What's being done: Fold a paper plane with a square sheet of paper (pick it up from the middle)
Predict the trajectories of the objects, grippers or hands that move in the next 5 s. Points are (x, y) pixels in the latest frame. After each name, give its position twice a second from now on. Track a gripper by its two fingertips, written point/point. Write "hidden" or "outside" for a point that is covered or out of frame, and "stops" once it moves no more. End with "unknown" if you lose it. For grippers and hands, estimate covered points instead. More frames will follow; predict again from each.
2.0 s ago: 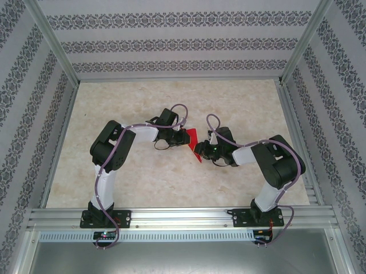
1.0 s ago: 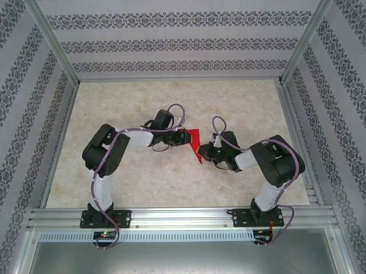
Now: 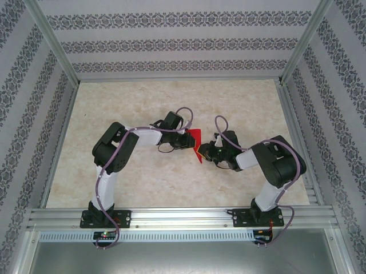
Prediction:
robot's left gripper: (193, 146)/(195, 146) (193, 147)/(195, 146) (193, 147)/(195, 146) (193, 147)/(195, 146) (190, 143)/(192, 142) (185, 144)/(187, 143) (187, 141)/(189, 141) (188, 144)/(190, 143) (189, 145)/(191, 145) (190, 144)/(191, 144) (191, 143)/(192, 142)

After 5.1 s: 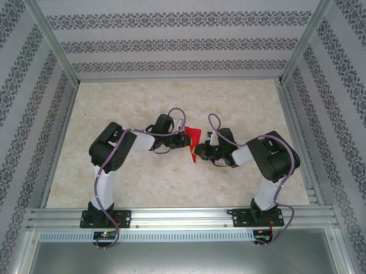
robot's left gripper: (191, 143)/(192, 143) (192, 143)/(192, 143) (192, 143)/(192, 143) (192, 136)/(195, 135) (191, 142)/(193, 141) (191, 141)/(193, 141) (191, 141)/(193, 141) (191, 141)/(193, 141) (192, 141)/(194, 140) (196, 150)/(197, 150) (196, 151)/(197, 151)
robot's right gripper: (192, 152)/(192, 152) (193, 152)/(194, 153) (195, 156)/(195, 156) (196, 155)/(196, 155) (196, 155)/(196, 155) (196, 156)/(196, 156) (196, 155)/(198, 157) (197, 159)/(198, 159) stops

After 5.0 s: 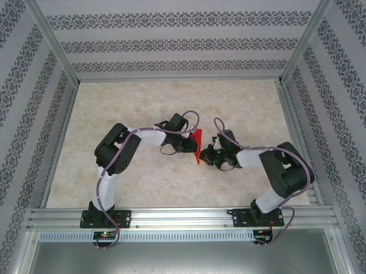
robot's left gripper: (196, 151)/(197, 151) (196, 152)/(197, 152) (196, 152)/(197, 151) (196, 151)/(197, 151) (196, 151)/(196, 151) (196, 151)/(197, 151) (196, 151)/(197, 151) (194, 142)/(196, 142) (193, 143)/(194, 143) (192, 139)/(193, 139) (185, 132)/(187, 132)

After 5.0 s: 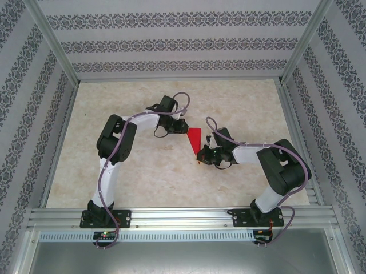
robot's left gripper: (185, 132)/(186, 132) (180, 126)/(182, 126) (191, 136)/(192, 136) (198, 146)/(200, 146) (193, 135)/(194, 135) (184, 126)/(185, 125) (175, 122)/(180, 121) (180, 130)/(192, 130) (192, 141)/(205, 143) (189, 142)/(198, 145) (190, 143)/(190, 143)
robot's right gripper: (197, 161)/(197, 161) (198, 161)/(198, 161) (199, 161)/(199, 161) (199, 162)/(199, 162) (199, 162)/(199, 162) (199, 162)/(199, 162) (196, 141)/(203, 144) (222, 125)/(238, 134) (233, 133)/(250, 142) stops

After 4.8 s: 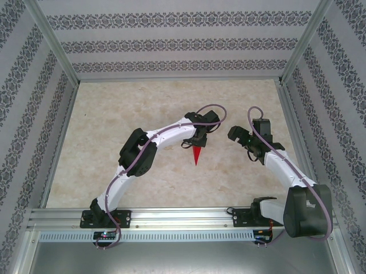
red folded paper: (198, 143) (194, 145) (194, 145) (193, 145) (192, 146) stops
robot's left gripper: (191, 142)/(194, 143) (184, 140)/(185, 140) (192, 142)/(192, 142) (190, 144)/(190, 143) (187, 145)/(188, 145) stops
robot's right gripper: (232, 133)/(248, 142) (228, 133)/(243, 142) (214, 136)/(226, 144) (192, 140)/(199, 143) (191, 140)/(197, 142) (189, 140)/(195, 143) (190, 143)/(196, 145) (188, 148)/(194, 151) (187, 144)/(194, 146) (187, 147)/(193, 149) (186, 151)/(192, 152)

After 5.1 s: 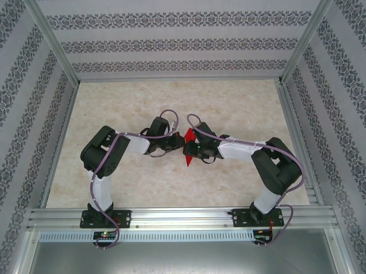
red folded paper: (190, 146) (190, 145) (192, 144) (193, 144) (192, 144) (192, 143) (191, 142) (191, 142) (190, 136) (189, 123) (186, 124)
robot's left gripper: (185, 144)/(185, 144) (185, 144)/(185, 144) (178, 142)/(182, 139) (166, 139)/(173, 135) (159, 141)/(171, 134) (154, 141)/(169, 133) (152, 141)/(166, 133) (150, 141)/(165, 133) (145, 141)/(161, 132) (140, 138)/(155, 130) (138, 139)/(154, 131)
robot's right gripper: (185, 152)/(191, 154) (186, 151)/(190, 152) (193, 149)/(193, 150) (193, 149)/(195, 150) (190, 150)/(193, 150) (189, 150)/(193, 150) (190, 149)/(191, 149) (190, 148)/(192, 148) (189, 141)/(190, 141) (189, 131)/(190, 131) (186, 131)/(192, 131)

